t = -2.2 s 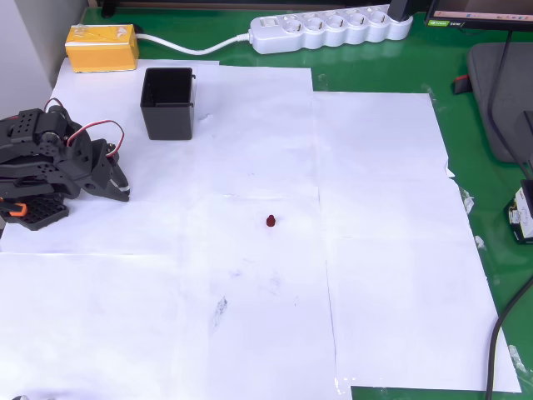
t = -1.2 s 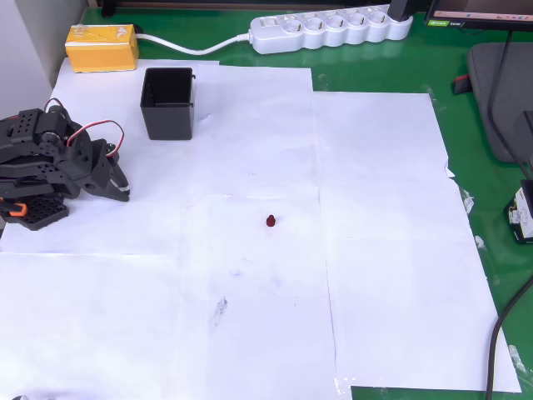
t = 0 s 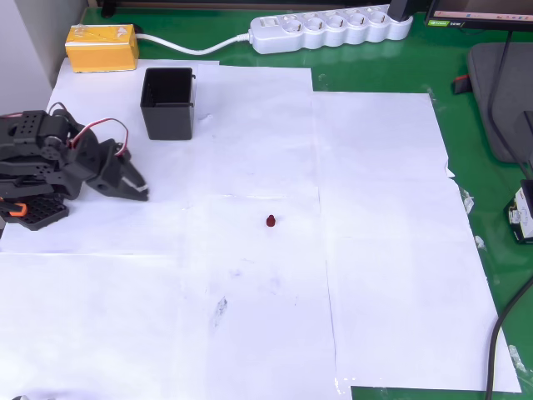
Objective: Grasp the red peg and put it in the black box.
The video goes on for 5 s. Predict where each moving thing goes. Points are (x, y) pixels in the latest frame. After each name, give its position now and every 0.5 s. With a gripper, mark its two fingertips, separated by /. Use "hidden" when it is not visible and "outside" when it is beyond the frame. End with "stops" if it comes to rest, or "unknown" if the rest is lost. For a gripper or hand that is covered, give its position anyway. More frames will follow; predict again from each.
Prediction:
black robot gripper: (147, 199)/(147, 193) (186, 193)/(185, 188) (191, 204)/(191, 198) (194, 209)/(194, 203) (197, 214)/(197, 208) (197, 214)/(197, 208) (198, 217)/(201, 198) (199, 219)/(202, 179) (200, 220)/(200, 172) (207, 223)/(204, 167) (223, 225)/(220, 169)

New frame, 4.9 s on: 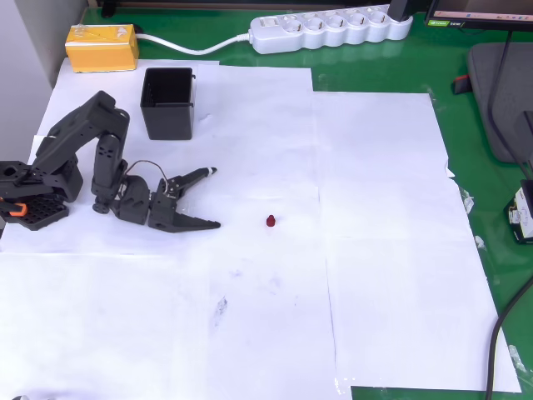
red peg: (271, 221) (271, 221) (271, 221) (271, 221) (271, 221) (271, 221) (271, 221) (265, 217) (240, 204) (237, 208) (239, 216)
black robot gripper: (220, 225)/(217, 169) (237, 226)/(232, 170) (252, 234)/(247, 177) (259, 235)/(252, 179) (267, 236)/(259, 181) (274, 235)/(266, 180) (275, 231)/(265, 177) (275, 225)/(267, 181) (275, 215)/(273, 208) (273, 224)/(270, 200) (264, 236)/(257, 180)

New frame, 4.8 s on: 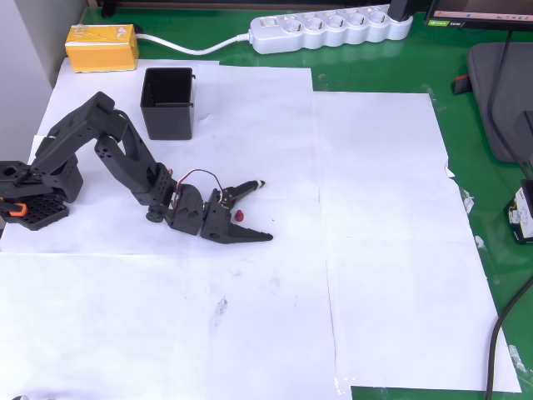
red peg: (239, 216) (239, 216) (239, 216) (239, 216) (239, 215) (241, 210) (253, 186) (262, 146) (257, 100) (223, 59) (163, 62)
black robot gripper: (272, 238)/(264, 182) (253, 233)/(246, 177) (243, 231)/(237, 173) (243, 228)/(236, 170) (243, 222)/(236, 173) (245, 217)/(246, 206) (257, 194)/(257, 183) (267, 155)/(266, 141) (263, 109)/(261, 95) (227, 69)/(227, 56) (162, 73)/(165, 62)

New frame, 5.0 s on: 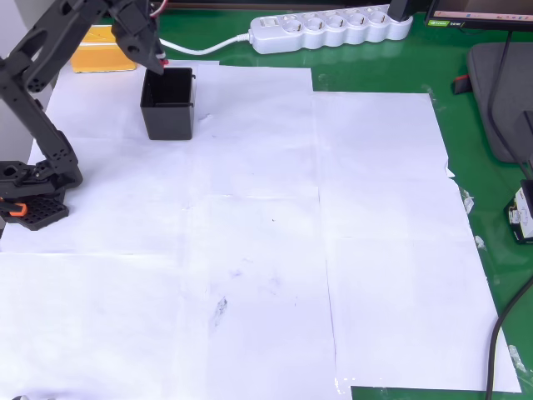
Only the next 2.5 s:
black robot gripper: (162, 73)/(165, 62) (165, 80)/(170, 69) (166, 84)/(172, 63) (167, 87)/(174, 59) (171, 96)/(176, 86) (181, 122)/(185, 113)

